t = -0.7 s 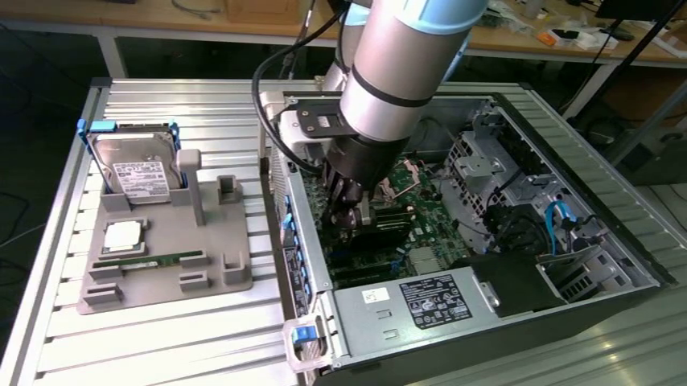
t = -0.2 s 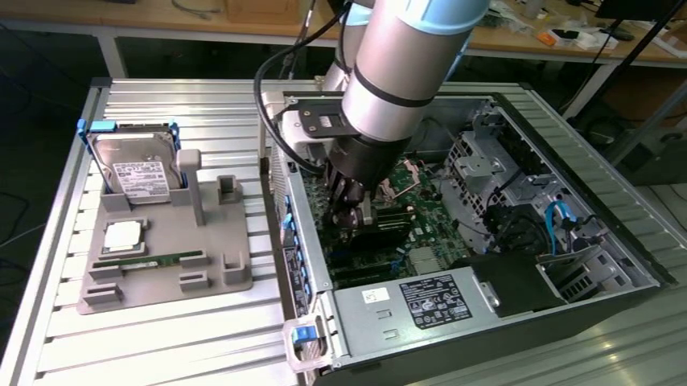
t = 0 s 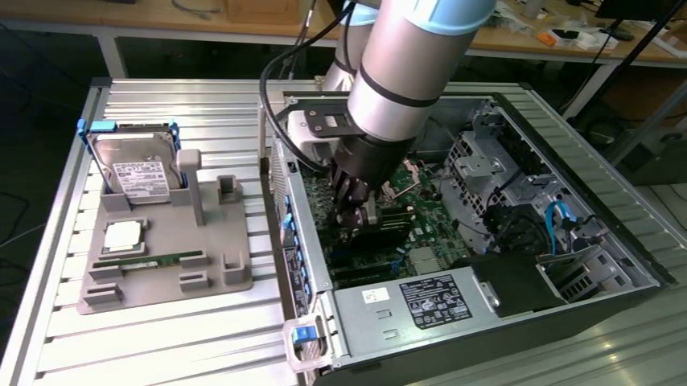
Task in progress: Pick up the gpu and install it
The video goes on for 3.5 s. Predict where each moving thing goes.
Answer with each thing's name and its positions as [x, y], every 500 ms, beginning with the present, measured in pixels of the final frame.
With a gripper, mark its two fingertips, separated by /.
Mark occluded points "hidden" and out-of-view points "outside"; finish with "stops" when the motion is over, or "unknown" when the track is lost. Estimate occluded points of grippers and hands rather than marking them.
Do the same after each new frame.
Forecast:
gripper: [336, 217]/[338, 221] [345, 216]/[347, 220] [355, 215]/[356, 219] [366, 214]/[367, 217] [378, 212]/[379, 216] stops

